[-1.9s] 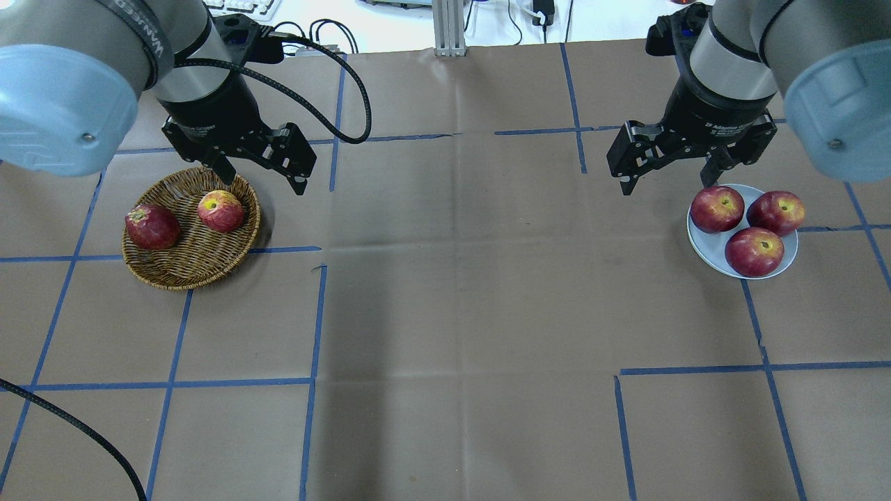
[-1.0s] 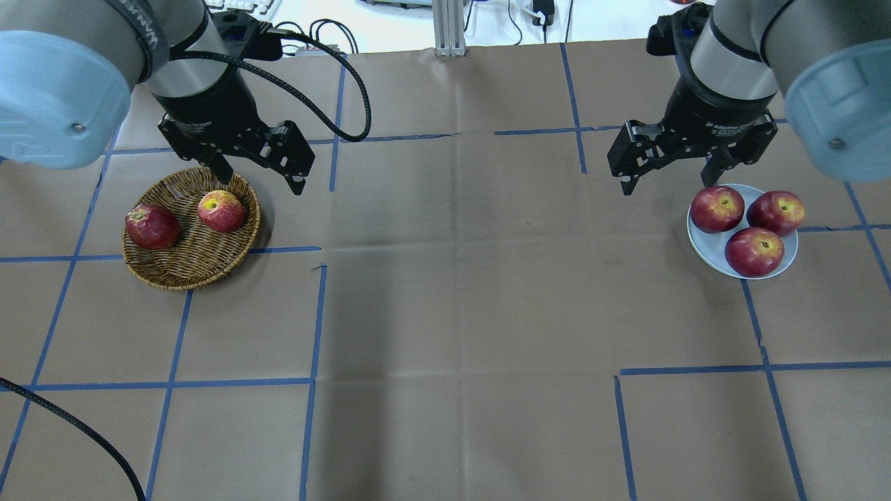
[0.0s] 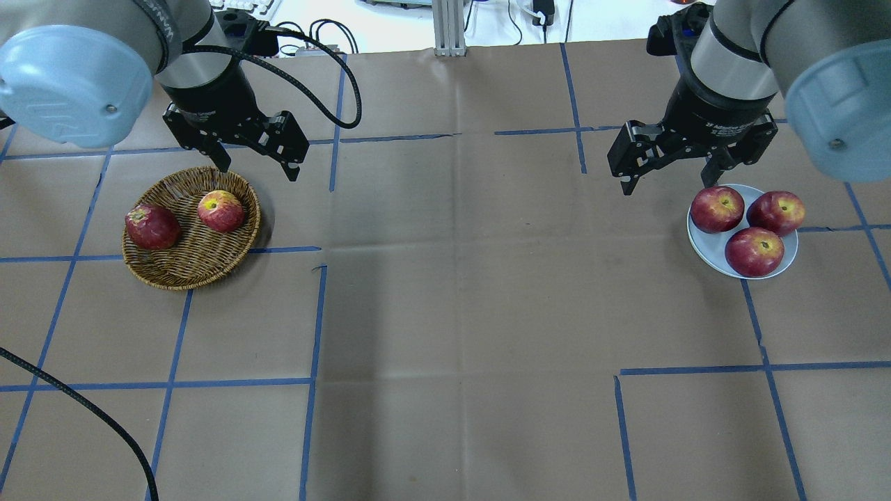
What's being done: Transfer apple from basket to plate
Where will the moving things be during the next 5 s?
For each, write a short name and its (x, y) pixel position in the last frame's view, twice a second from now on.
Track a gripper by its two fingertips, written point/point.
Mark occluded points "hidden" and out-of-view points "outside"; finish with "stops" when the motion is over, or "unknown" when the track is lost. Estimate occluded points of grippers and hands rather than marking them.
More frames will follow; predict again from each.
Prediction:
red-yellow apple: (220, 210) (220, 210) (220, 210) (220, 210) (220, 210) (219, 211) (224, 199) (306, 207) (397, 217) (434, 225) (447, 232)
robot's left gripper: (218, 157)/(278, 161) (207, 171)/(263, 172) (188, 168)/(236, 175) (187, 185)/(230, 192) (201, 205)/(242, 209) (207, 212)/(246, 216) (213, 203)/(242, 203) (312, 207)/(341, 202) (402, 222)/(429, 214) (428, 230)/(455, 222) (435, 235)/(462, 227)

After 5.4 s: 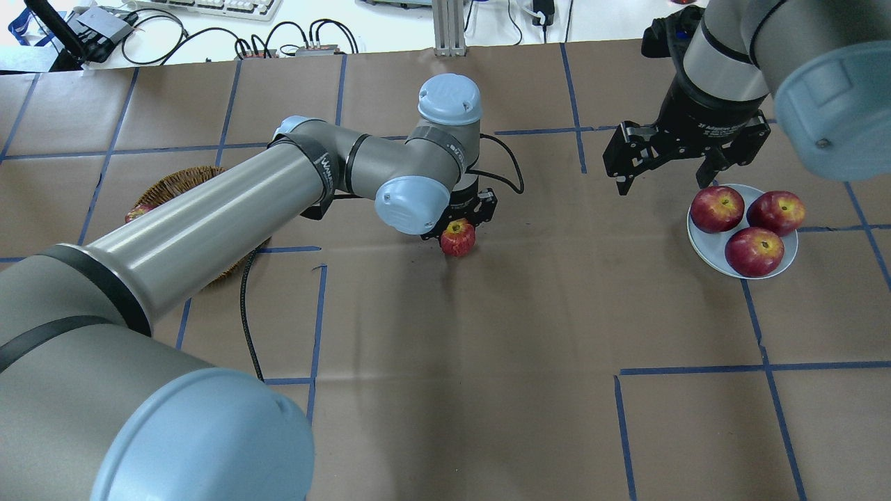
robot's left gripper: (441, 239)/(468, 231) (442, 241)/(472, 232) (431, 231)/(477, 217) (361, 176)/(414, 165) (243, 142)/(305, 137) (209, 133)/(277, 134) (212, 140)/(280, 140) (214, 143)/(281, 143) stops
robot's right gripper: (624, 188)/(698, 182) (619, 183)/(691, 177) (613, 175)/(683, 170) (608, 172)/(676, 167) (576, 173)/(642, 169) (489, 184)/(549, 184) (447, 195)/(500, 195) (438, 218)/(488, 217) (436, 237)/(483, 235) (440, 239)/(482, 237) (448, 230)/(477, 229)

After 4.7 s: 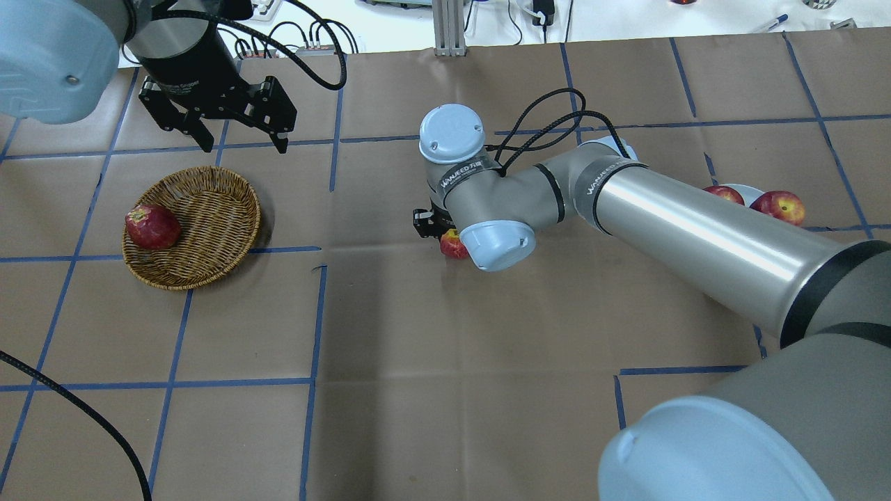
red-yellow apple: (458, 238) (472, 221) (542, 192) (640, 171) (775, 201) (789, 208) (781, 211) (778, 212) (769, 208) stops
robot's right gripper: (445, 238)/(477, 237) (454, 220)/(484, 219) (546, 188)/(580, 185) (690, 178)/(724, 169) (769, 210)/(798, 199) (763, 214)/(792, 203) (758, 215)/(787, 203) (755, 215)/(786, 203) (749, 209)/(796, 190) (724, 178)/(775, 157) (685, 202)/(749, 189)

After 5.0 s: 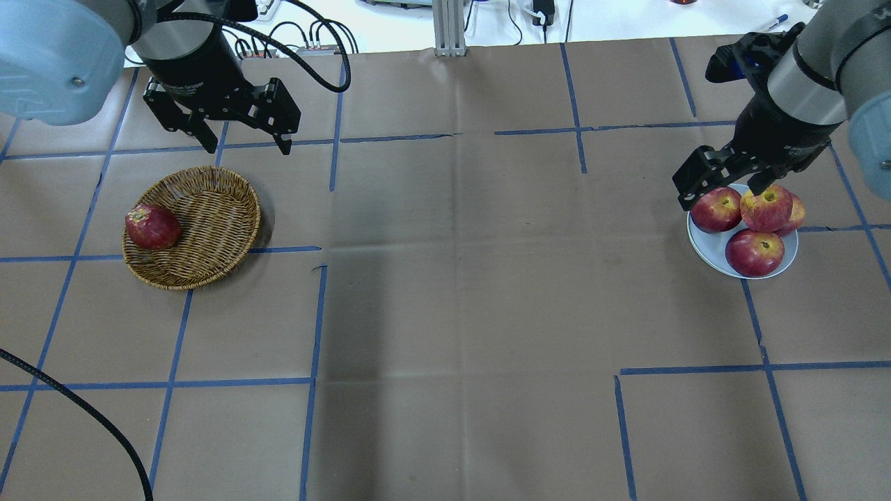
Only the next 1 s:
robot's right gripper: (687, 201)/(751, 187) (632, 224)/(707, 219) (635, 203)/(714, 199)

